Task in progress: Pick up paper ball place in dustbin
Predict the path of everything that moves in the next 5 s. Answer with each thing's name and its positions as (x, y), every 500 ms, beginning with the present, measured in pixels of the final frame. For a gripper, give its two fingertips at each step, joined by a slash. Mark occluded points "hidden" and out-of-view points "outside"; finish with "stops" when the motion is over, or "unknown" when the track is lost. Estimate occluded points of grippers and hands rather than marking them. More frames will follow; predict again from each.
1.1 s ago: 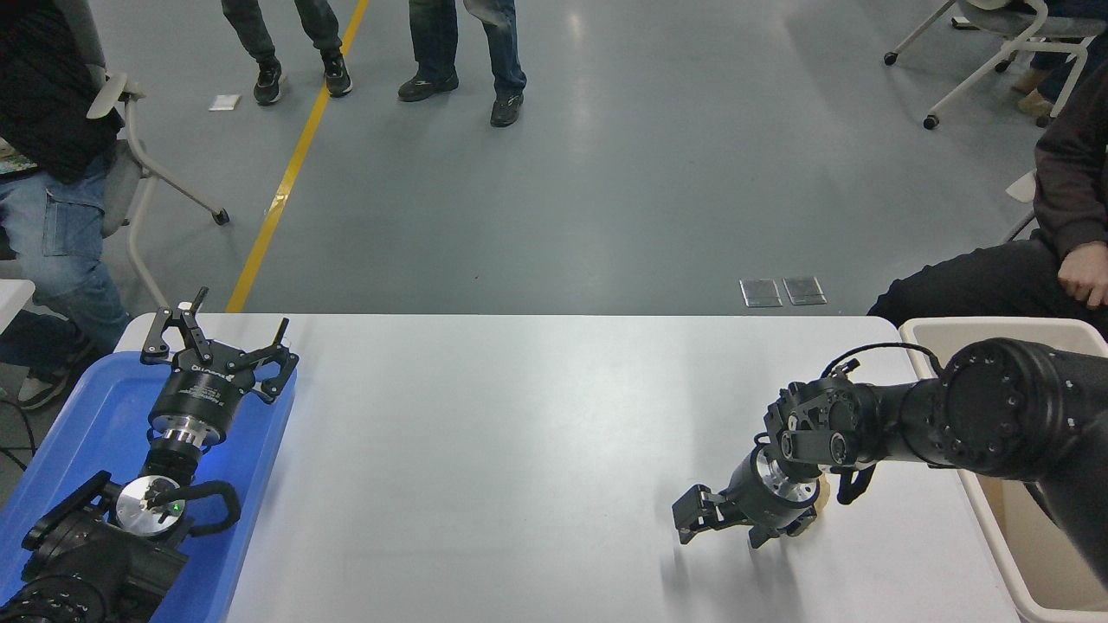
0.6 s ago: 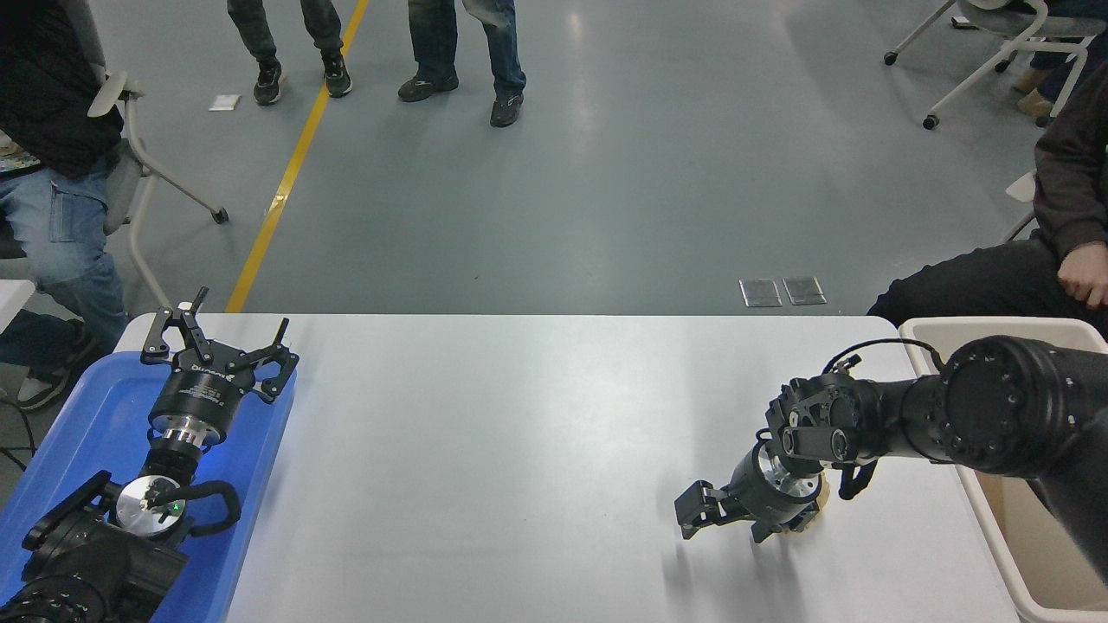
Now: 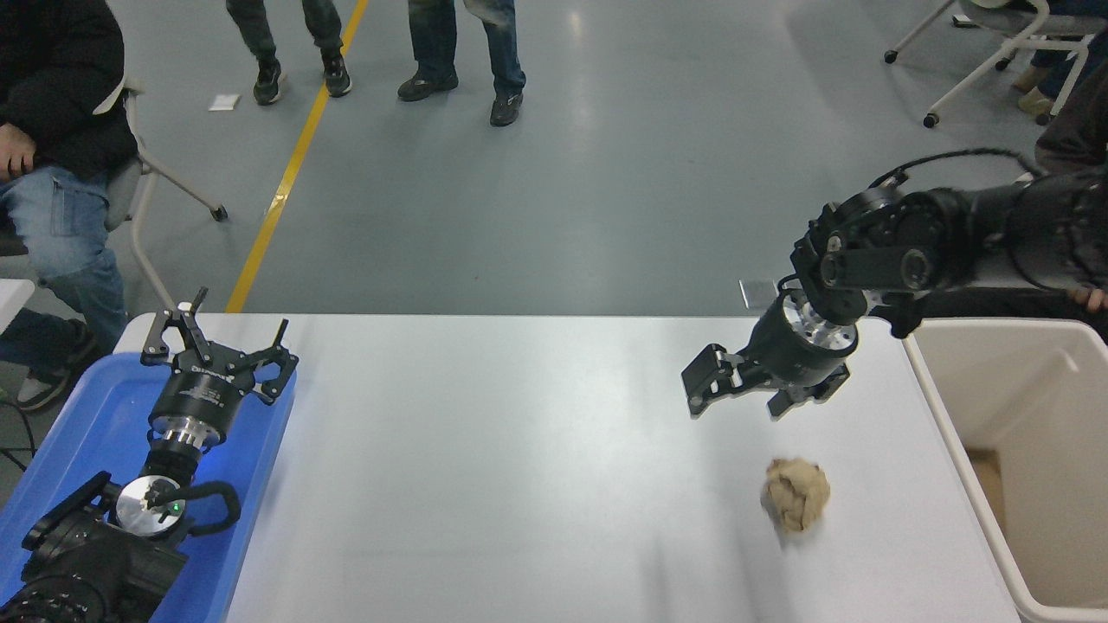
crumpled brown paper ball: (798, 493) (798, 493) (798, 493) (798, 493) (798, 493) (799, 491) (815, 460) (906, 352) (980, 298) hidden (1070, 424)
robot's right gripper: (712, 370)/(788, 372) (819, 222)/(915, 209) (858, 311)/(949, 292) (802, 419)/(873, 408) (782, 464)/(848, 457) (780, 490)/(804, 489) (815, 458)/(815, 458) (892, 320)/(892, 320) (1015, 276)/(1015, 276) outside (1071, 424)/(1071, 424)

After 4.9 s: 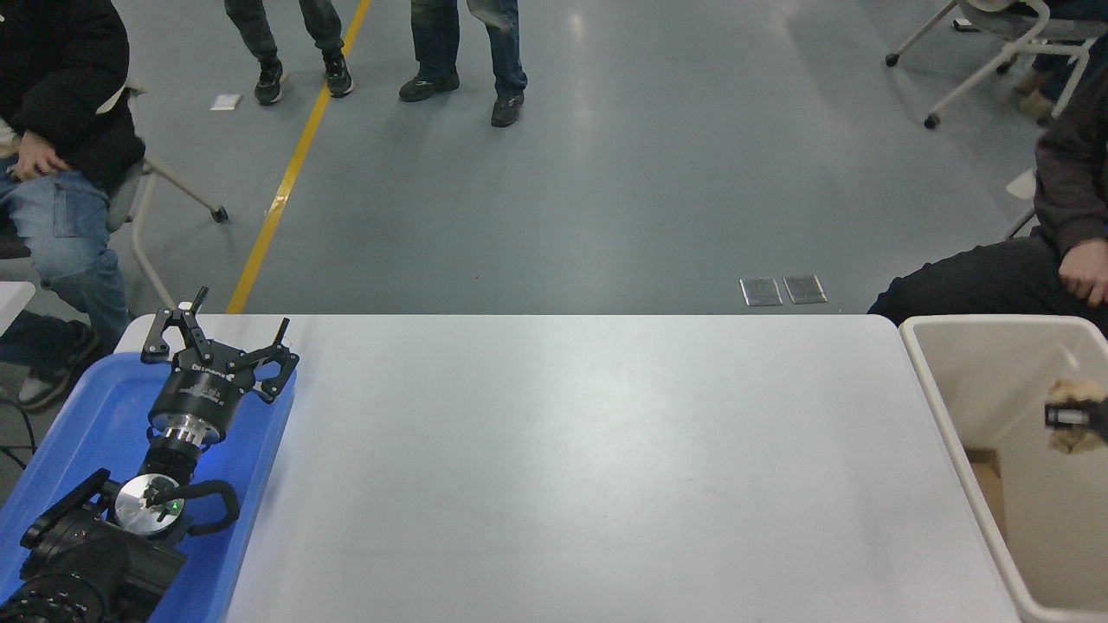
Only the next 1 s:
crumpled brown paper ball: (1075, 417) (1049, 451) hidden
robot's right gripper: (1088, 405)/(1088, 405) (1017, 445)/(1101, 454) (1023, 427)/outside

